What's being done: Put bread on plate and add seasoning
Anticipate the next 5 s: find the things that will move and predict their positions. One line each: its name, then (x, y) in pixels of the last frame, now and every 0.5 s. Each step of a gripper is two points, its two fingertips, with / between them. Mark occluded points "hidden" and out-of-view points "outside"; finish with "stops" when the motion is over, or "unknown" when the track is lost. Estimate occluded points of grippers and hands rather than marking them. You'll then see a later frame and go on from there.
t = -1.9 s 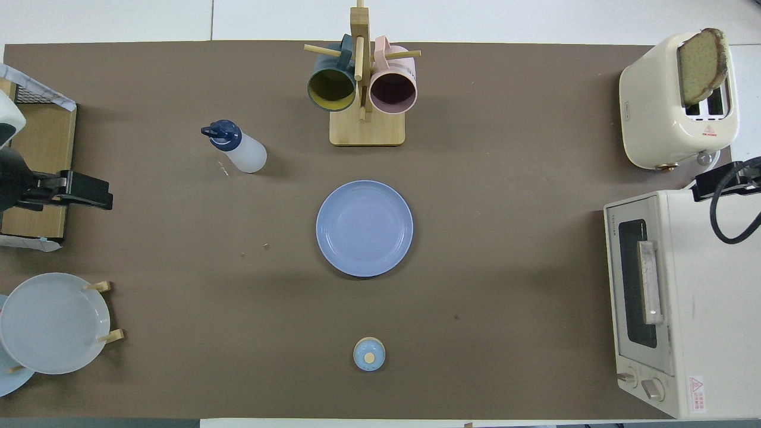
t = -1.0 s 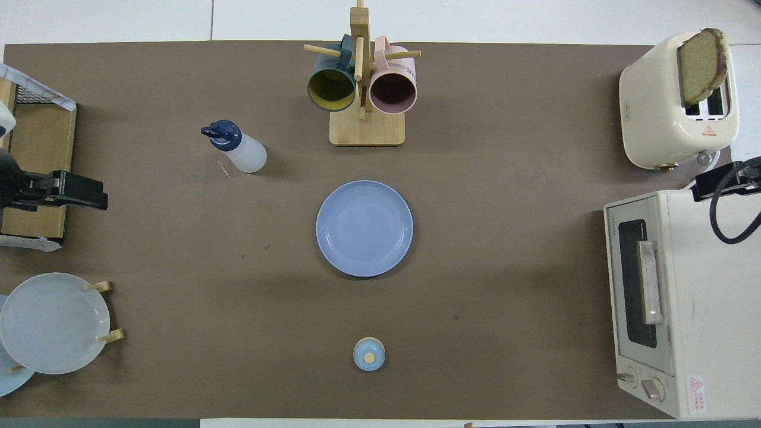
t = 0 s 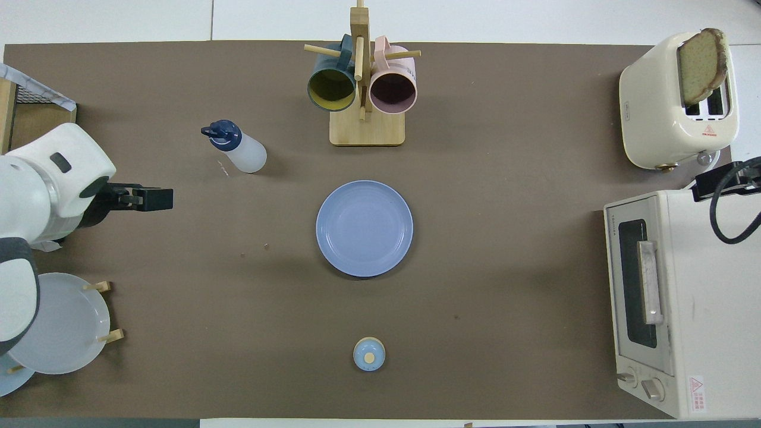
slice of bread: (697, 70) (697, 70) (697, 70) (697, 70) (697, 70) (697, 70) (697, 70) (700, 69) (708, 68) (696, 79) (618, 113)
robot's left gripper: (165, 193)/(107, 189) (214, 205)/(162, 201) (231, 213)/(184, 209) (253, 203)/(211, 203) (264, 187)/(223, 187) (266, 172)/(225, 173) (258, 157)/(218, 160) (250, 142)/(208, 145) (257, 140)/(216, 144) (258, 137)/(218, 141) (253, 136)/(227, 139)
robot's right gripper: outside/(699, 189) outside/(703, 184) outside/(715, 139) outside/(701, 98) outside/(704, 77) (756, 70)/(696, 71) (754, 62)/(696, 65) (738, 54)/(705, 59) (734, 49)/(727, 51) (743, 49)/(737, 51) (607, 104)/(602, 106)

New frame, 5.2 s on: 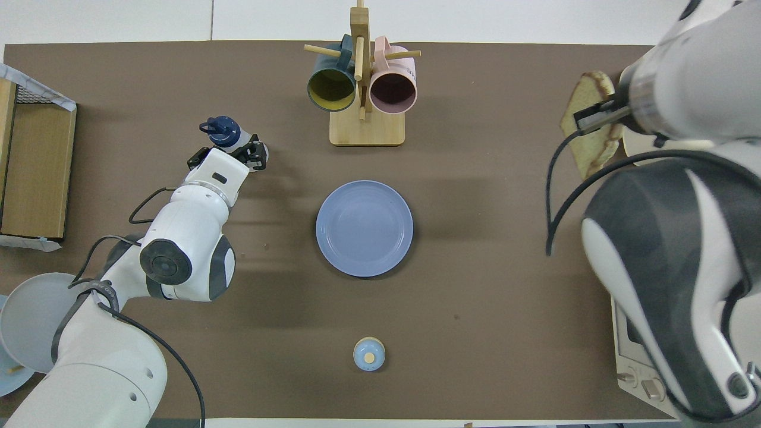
slice of bread: (592, 124) (383, 202) (349, 212) (356, 220) (362, 230) (366, 235) (371, 233) (378, 231) stops
seasoning bottle with blue cap: (238, 144) (234, 139) (231, 130) (197, 96) (186, 90) (174, 98) (159, 123) (149, 144) (147, 161) (153, 180) (174, 205)
robot's left gripper: (251, 136)/(230, 138) (249, 133)/(229, 136) (242, 119)/(224, 122) (206, 91)/(186, 93) (195, 85)/(173, 85) (190, 99)/(168, 94) (176, 130)/(155, 119) (162, 161)/(145, 145) (160, 178)/(147, 159) (161, 197)/(153, 176) (177, 214)/(172, 191)
robot's right gripper: (541, 131)/(537, 133) (405, 185)/(400, 185) (357, 204)/(353, 204) (364, 216)/(360, 217) (373, 228)/(370, 228) (382, 233)/(379, 233) (394, 226)/(387, 227) (404, 225)/(379, 227) (420, 213)/(374, 215) (419, 205)/(371, 207) (400, 196)/(344, 189)

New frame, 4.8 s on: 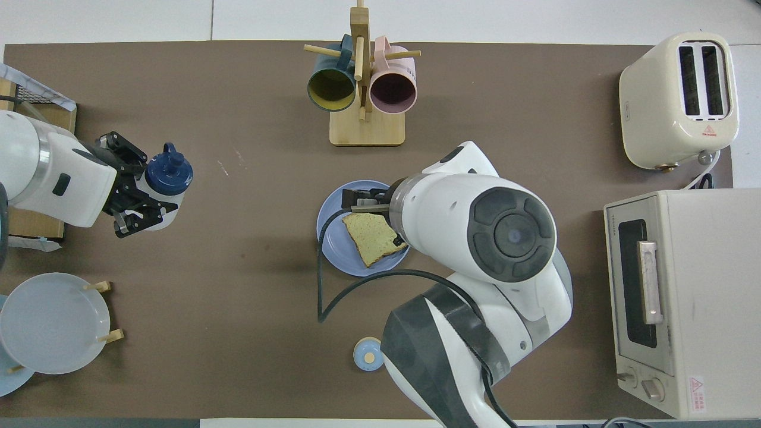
seasoning bottle with blue cap: (159, 194) (196, 221) (209, 241) (222, 254) stops
robot's left gripper: (169, 205)/(163, 182) (202, 236)/(199, 212) (221, 266)/(216, 242) (228, 272)/(223, 248) (230, 280)/(224, 256) (230, 280)/(224, 256) (231, 279)/(224, 255) (231, 278)/(224, 254) (232, 276)/(225, 252) stops
robot's right gripper: (413, 199)/(360, 196) (383, 197)/(321, 185) (344, 213)/(274, 204) (313, 224)/(240, 217) (274, 229)/(229, 226) (262, 241)/(228, 240) (260, 239)/(232, 238) (255, 236)/(242, 235) (255, 233)/(246, 232) (269, 204)/(261, 201) (287, 192)/(280, 189)

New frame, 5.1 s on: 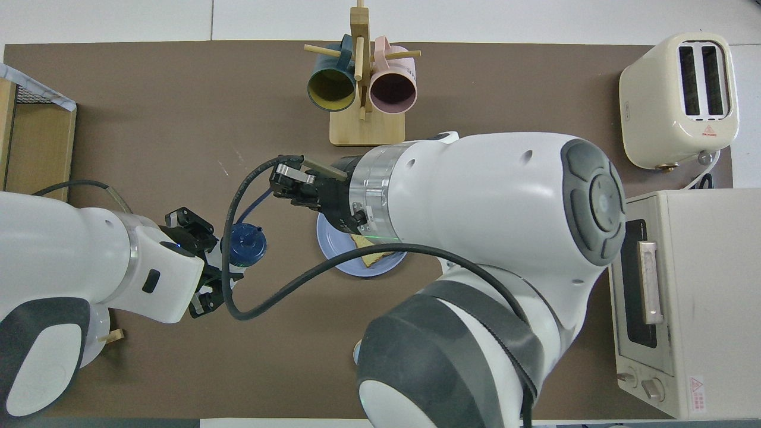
seasoning bottle with blue cap: (227, 256) (227, 257) (245, 254) (283, 244) (308, 234) (328, 228) (307, 197) (259, 163) (256, 162) (320, 221) (316, 222)
robot's left gripper: (235, 274)/(227, 250) (233, 275)/(226, 251) (241, 267)/(236, 242) (271, 253)/(267, 230) (300, 242)/(300, 221) (317, 233)/(321, 214) (296, 202)/(300, 184) (247, 169)/(250, 149) (246, 169)/(250, 149) (307, 221)/(315, 203) (281, 206)/(287, 187)
robot's right gripper: (294, 194)/(280, 187) (413, 189)/(360, 170) (587, 179)/(527, 171) (710, 187)/(636, 186) (724, 195)/(653, 197) (732, 188)/(662, 190) (735, 184)/(666, 188) (749, 185)/(680, 187) (760, 183)/(690, 182) stops

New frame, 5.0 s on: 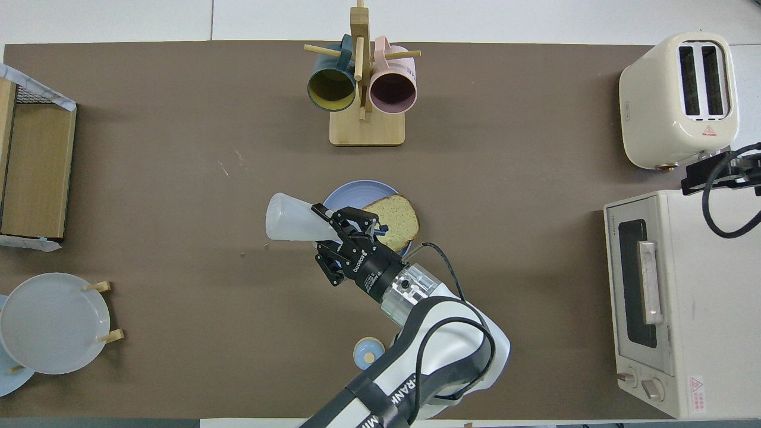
seasoning bottle with blue cap: (316, 222) (283, 192) (308, 212) (320, 225) (245, 160) (287, 185) (274, 181) (219, 143) (190, 105) (187, 99) (197, 107)
robot's left gripper: (278, 204)/(284, 185) (223, 165)/(226, 145) (297, 216)/(304, 197) (285, 210)/(290, 191) (233, 165)/(236, 146) (283, 198)/(288, 180) (262, 185)/(264, 165) (203, 150)/(194, 128) (195, 120)/(175, 105) (197, 101)/(175, 95) (211, 105)/(190, 101)

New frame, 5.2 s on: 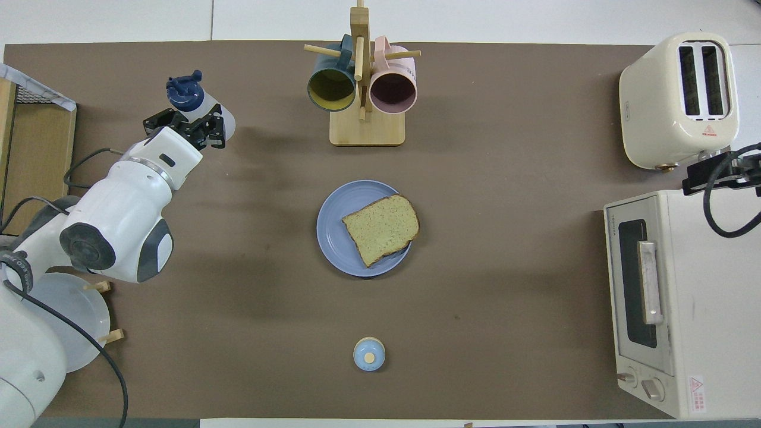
seasoning bottle with blue cap: (201, 109) (206, 117) (213, 131) (217, 136) (217, 137) (221, 140) stops
robot's left gripper: (214, 106)/(195, 103) (220, 113)/(201, 111) (225, 128)/(207, 126) (230, 133)/(212, 129) (227, 133)/(211, 129) (235, 139)/(200, 131) (239, 146)/(198, 137) (234, 158)/(192, 150) (228, 185)/(186, 176) (287, 210)/(246, 198) (318, 209)/(277, 199)

